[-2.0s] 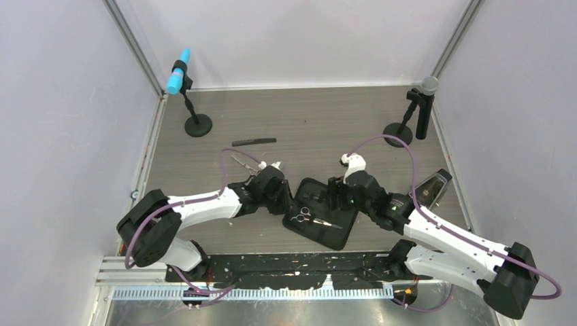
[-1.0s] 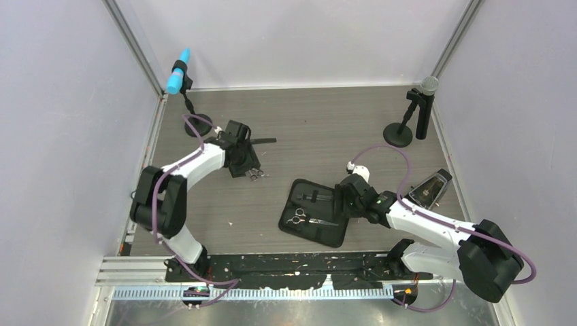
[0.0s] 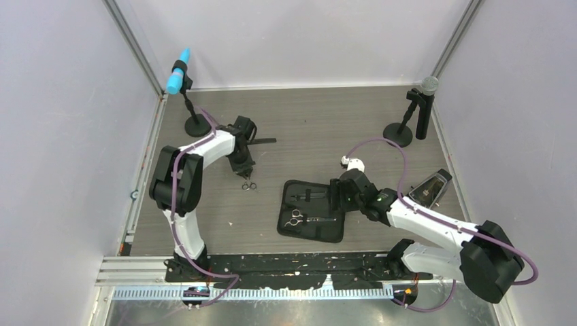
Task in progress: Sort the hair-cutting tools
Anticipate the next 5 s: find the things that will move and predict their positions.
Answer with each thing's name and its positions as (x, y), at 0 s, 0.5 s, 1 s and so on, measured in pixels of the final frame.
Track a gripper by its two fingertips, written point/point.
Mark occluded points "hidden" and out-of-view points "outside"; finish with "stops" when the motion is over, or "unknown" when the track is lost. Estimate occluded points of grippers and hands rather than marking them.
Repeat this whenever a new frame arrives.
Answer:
open black tool case: (312, 211) (312, 211) (312, 211) (312, 211) (312, 211) (312, 211) (312, 211) (312, 211) (312, 211) (311, 211) (295, 202)
silver thinning shears: (247, 176) (246, 193) (255, 200) (262, 200) (271, 197) (296, 176) (312, 180) (329, 184) (338, 186) (336, 191) (322, 200)
silver pointed scissors: (307, 218) (307, 218) (307, 218) (307, 218) (307, 218) (307, 218) (307, 218) (307, 218) (307, 218) (306, 218) (289, 208)
robot's left gripper: (246, 176)/(248, 175) (245, 192)/(247, 191) (256, 198)/(257, 197) (261, 197)/(262, 196) (262, 197)/(265, 194) (259, 189)/(270, 185) (274, 211)/(284, 213) (275, 211)/(279, 211) (279, 214)/(284, 215) (281, 214)/(282, 214) (259, 196)/(260, 196)
robot's right gripper: (330, 202)/(347, 200) (321, 189)/(337, 185) (281, 201)/(295, 196) (259, 209)/(272, 204) (265, 206)/(266, 206) (305, 189)/(306, 189) (333, 198)/(334, 198) (339, 201)/(340, 201) (340, 201)/(341, 200) (340, 203)/(341, 203) (329, 211)/(330, 211)

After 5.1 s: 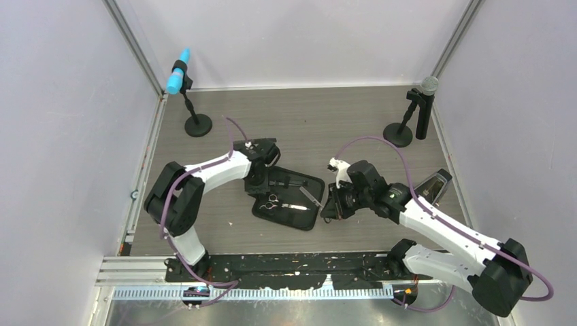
silver thinning shears: (317, 204) (315, 213) (313, 222) (311, 229) (311, 230) (310, 232) (310, 233) (309, 234) (309, 234) (311, 231) (311, 227)
robot's left gripper: (258, 197)/(260, 197) (252, 202)/(260, 202) (255, 208)/(262, 207) stops
robot's right gripper: (323, 215)/(324, 215) (317, 227)/(318, 227) (318, 236)/(318, 236) (319, 239)/(320, 239) (319, 242)/(319, 242) (314, 241)/(314, 241) (312, 227)/(319, 223) (316, 230)/(327, 225) (322, 247)/(335, 241) (322, 239)/(339, 228) (319, 224)/(337, 215)

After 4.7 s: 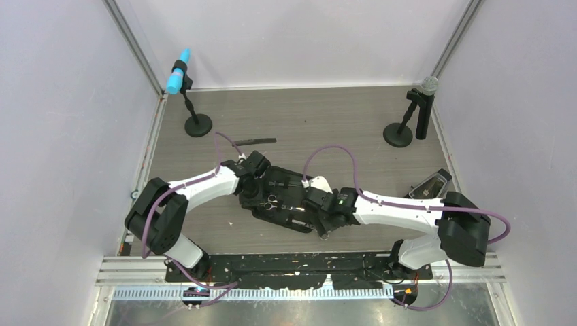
silver thinning shears: (311, 228) (311, 226) (311, 226) (311, 226) (307, 224) (301, 223) (297, 222) (300, 223) stops
robot's right gripper: (323, 228)/(340, 218) (325, 231)/(338, 227) (323, 234)/(331, 233) (324, 236)/(329, 236) (322, 233)/(325, 233) (316, 232)/(319, 231) (312, 233)/(314, 233) (313, 233)/(315, 232) (300, 221)/(307, 217) stops

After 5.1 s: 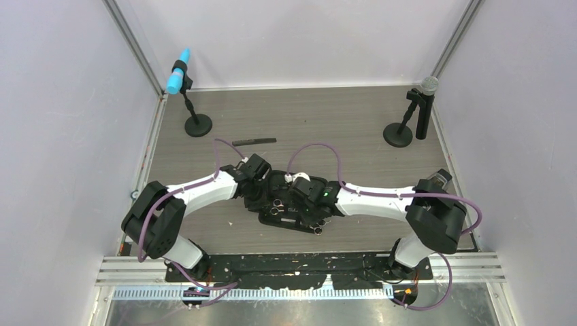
robot's left gripper: (265, 211)/(269, 211) (265, 212)/(269, 211) (265, 212)/(269, 211) (265, 212)/(269, 211) (262, 213)/(266, 212) (251, 208)/(262, 207) (281, 220)/(292, 221) (288, 224)/(298, 225) (290, 225)/(299, 226) (295, 225)/(296, 225) (295, 224)/(295, 225)
robot's right gripper: (305, 223)/(309, 220) (324, 225)/(329, 223) (324, 225)/(327, 224) (320, 224)/(321, 224) (312, 222)/(313, 222) (313, 212)/(320, 210) (317, 213)/(332, 210) (314, 217)/(328, 214) (313, 217)/(327, 214) (311, 218)/(324, 215) (312, 223)/(323, 220)

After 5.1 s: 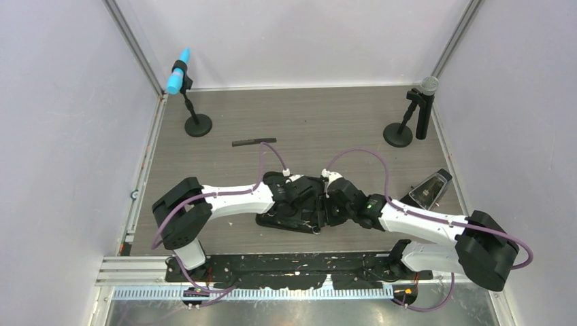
silver thinning shears: (301, 224) (300, 222) (297, 222) (294, 222) (288, 219) stops
silver pointed scissors: (286, 210) (285, 208) (283, 207) (280, 205) stops
robot's left gripper: (295, 224)/(295, 224) (296, 221)/(296, 221) (293, 220)/(293, 220) (287, 219)/(287, 219) (284, 219)/(284, 219) (284, 218)/(286, 218) (263, 197)/(275, 196) (233, 197)/(245, 194) (235, 195)/(248, 193) (238, 199)/(250, 197) (241, 200)/(252, 199)
robot's right gripper: (312, 222)/(323, 219) (307, 219)/(312, 218) (303, 221)/(306, 220) (297, 222)/(300, 221) (289, 221)/(292, 220) (287, 216)/(289, 215) (298, 208)/(308, 201) (306, 221)/(316, 207) (299, 227)/(306, 211) (297, 227)/(300, 216) (299, 223)/(300, 220)

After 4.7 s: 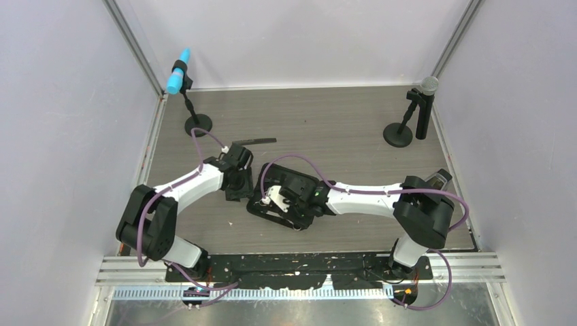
robot's left gripper: (240, 199)/(251, 197) (242, 198)/(252, 197) (246, 199)/(256, 197) (251, 202)/(254, 201) stops
robot's right gripper: (299, 224)/(300, 220) (301, 222)/(302, 220) (304, 222)/(305, 219) (305, 221)/(305, 219) (307, 218)/(308, 217) (301, 225)/(302, 223) (290, 232)/(294, 224) (279, 214)/(283, 202) (279, 216)/(283, 204) stops

